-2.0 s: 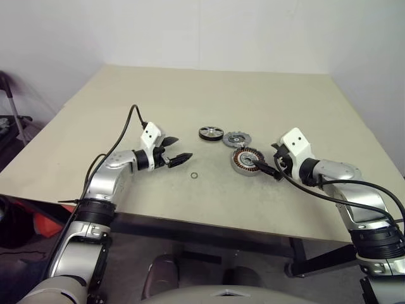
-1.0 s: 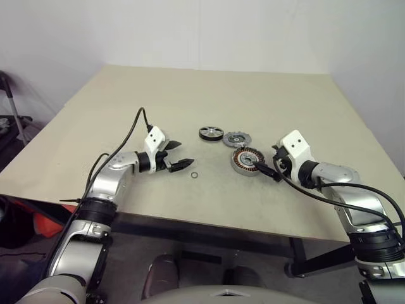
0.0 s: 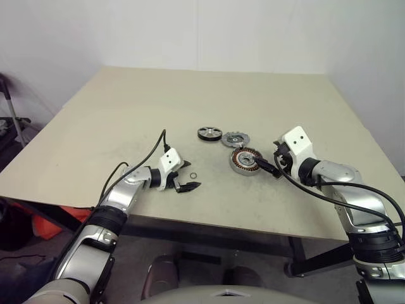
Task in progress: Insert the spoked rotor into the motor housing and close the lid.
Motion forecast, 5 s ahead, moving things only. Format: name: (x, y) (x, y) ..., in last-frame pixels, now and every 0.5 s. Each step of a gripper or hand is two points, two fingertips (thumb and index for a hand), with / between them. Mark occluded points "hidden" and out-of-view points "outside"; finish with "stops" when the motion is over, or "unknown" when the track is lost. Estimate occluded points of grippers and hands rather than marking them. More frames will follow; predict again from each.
small metal ring washer: (193, 175) (191, 174) (191, 167) (225, 146) (252, 160) (254, 160) (253, 154) (225, 150) (215, 154) (209, 152) (206, 153)
left gripper: (192, 163)/(202, 183) (191, 169)/(194, 175) (191, 165)/(192, 167) (226, 143)/(227, 146) (252, 157)/(253, 161) (254, 157)/(256, 160) (253, 151)/(254, 154) (225, 147)/(227, 150) (215, 151)/(217, 154) (209, 150)/(211, 152) (206, 150)/(208, 153)
right gripper: (252, 158)/(273, 143) (253, 153)/(274, 138) (253, 150)/(276, 136) (263, 153)/(287, 139) (273, 166)/(300, 153) (278, 168)/(305, 156) (272, 165)/(299, 153) (257, 161)/(277, 141) (246, 173)/(258, 148) (245, 183)/(252, 157) (244, 181)/(251, 155)

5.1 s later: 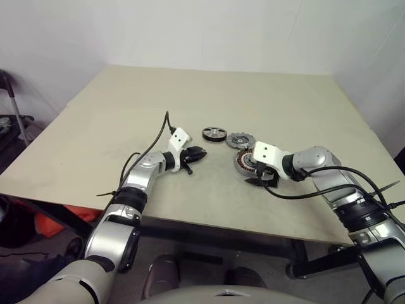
small metal ring washer: (206, 153) (205, 155) (202, 155) (201, 154) (198, 153) (198, 152) (199, 152) (212, 157) (233, 162) (237, 169) (235, 169)
motor housing with copper coils: (251, 163) (251, 163) (250, 163) (249, 163) (247, 161) (243, 164) (237, 167) (233, 169) stops
gray round motor lid: (240, 141) (240, 141) (240, 141) (239, 141) (237, 141) (235, 142) (232, 144) stops
left gripper: (205, 150)/(208, 153) (204, 152)/(207, 155) (202, 153)/(204, 155) (200, 151)/(202, 155) (197, 150)/(199, 153) (197, 150)/(199, 152) (199, 150)/(200, 153) (212, 155)/(214, 157) (233, 159)/(234, 163) (235, 163)/(239, 168) (223, 150)/(230, 161)
right gripper: (244, 181)/(251, 155) (242, 182)/(249, 156) (246, 182)/(252, 157) (244, 177)/(249, 163) (242, 174)/(246, 163) (237, 173)/(241, 161) (231, 171)/(235, 159) (237, 161)/(242, 153) (269, 176)/(273, 165) (272, 180)/(276, 169) (266, 173)/(267, 162)

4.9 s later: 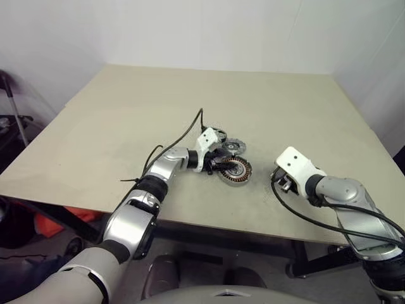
spoked rotor: (214, 135) (213, 135) (212, 135) (211, 135) (211, 135) (211, 135) (211, 135) (212, 135) (213, 135) (206, 135) (199, 135)
left gripper: (230, 154)/(237, 165) (203, 147)/(211, 157) (195, 154)/(203, 162) (193, 152)/(201, 161) (192, 152)/(200, 160) (190, 151)/(199, 159) (194, 142)/(202, 148) (201, 134)/(206, 139) (205, 126)/(209, 129) (199, 127)/(202, 130) (193, 128)/(195, 131)
right gripper: (270, 175)/(275, 163) (247, 170)/(245, 162) (232, 172)/(231, 165) (230, 171)/(229, 165) (230, 171)/(229, 165) (230, 171)/(230, 165) (236, 154)/(237, 149) (243, 142)/(244, 138) (249, 132)/(251, 129) (254, 134)/(256, 131) (259, 137)/(261, 134)

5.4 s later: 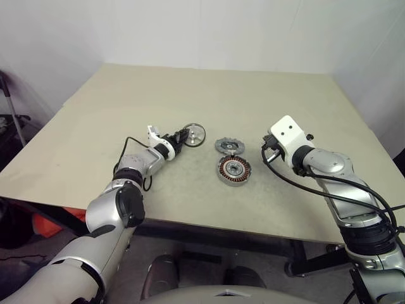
spoked rotor: (194, 135) (196, 134) (196, 134) (194, 134) (202, 125) (232, 154) (238, 165) (237, 168) stops
left gripper: (188, 129)/(189, 132) (178, 129)/(181, 131) (189, 130)/(191, 134) (190, 134)/(191, 137) (195, 126)/(197, 129) (224, 152)/(224, 156) (230, 160)/(231, 164) (220, 155)/(221, 161) (202, 150)/(204, 153) (194, 148)/(196, 150) (194, 147)/(196, 149)
right gripper: (263, 139)/(265, 136) (262, 136)/(264, 134) (260, 137)/(262, 134) (260, 136)/(262, 133) (283, 159)/(285, 156) (282, 166)/(283, 164) (281, 166)/(283, 164) (272, 165)/(274, 162) (247, 168)/(249, 166) (242, 168)/(244, 165) (250, 164)/(252, 162)
human hand on the right: outside outside outside outside outside outside outside outside (370, 100)/(332, 106) (322, 113)/(281, 121) (267, 147)/(232, 159)

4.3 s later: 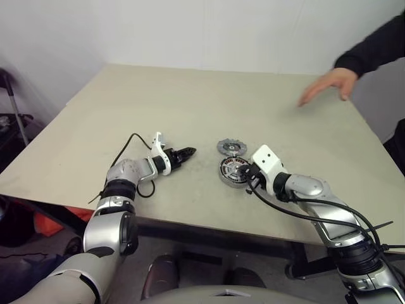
motor housing with copper coils: (236, 172) (236, 172) (229, 171) (205, 173) (184, 184) (176, 184) (171, 184) stops
gray round motor lid: (232, 148) (232, 148) (230, 148) (217, 152) (199, 158) (192, 159) (187, 160) stops
spoked rotor: (236, 170) (236, 170) (229, 168) (206, 171) (184, 181) (176, 182) (171, 182) stops
left gripper: (194, 148)/(196, 150) (194, 147)/(196, 149) (194, 147)/(196, 149) (191, 147)/(193, 149) (183, 146)/(185, 148) (173, 144)/(175, 146) (158, 147)/(160, 148) (152, 160)/(154, 163) (150, 166)/(152, 168) (157, 159)/(158, 161) (163, 152)/(164, 155)
right gripper: (239, 169)/(240, 167) (246, 166)/(248, 163) (252, 162)/(254, 160) (254, 160)/(255, 158) (254, 160)/(255, 158) (251, 161)/(253, 159) (251, 163)/(253, 160) (250, 166)/(252, 163) (251, 167)/(253, 164) (256, 166)/(258, 163) (261, 165)/(263, 162)
human hand on the right: (344, 99)/(300, 105) (289, 133)/(252, 144) (246, 156)/(213, 167) (220, 165)/(187, 173) (211, 169)/(178, 180) (264, 146)/(241, 149) (375, 131)/(358, 135) outside outside outside outside
human hand on the left: outside outside outside (16, 110)/(23, 113) (20, 117)/(28, 120) (22, 117)/(29, 121) (22, 116)/(29, 120) (20, 116)/(28, 120) (19, 115)/(27, 120) outside outside

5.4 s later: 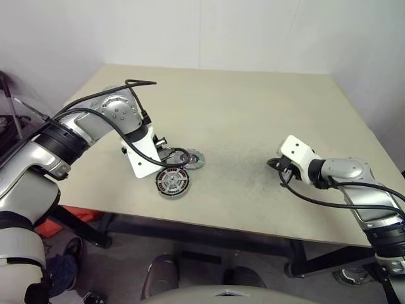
left gripper: (161, 168)/(163, 170) (159, 173)/(161, 175) (156, 177)/(158, 179) (160, 178)/(162, 181) (157, 180)/(159, 183) (160, 179)/(162, 182) (162, 178)/(164, 181) (162, 179)/(164, 181) (163, 179)/(164, 182) (164, 178)/(167, 180) (161, 179)/(168, 177)
right gripper: (266, 163)/(268, 160) (266, 158)/(268, 156) (262, 157)/(263, 155) (263, 146)/(265, 144) (263, 143)/(265, 140) (263, 143)/(265, 141) stops

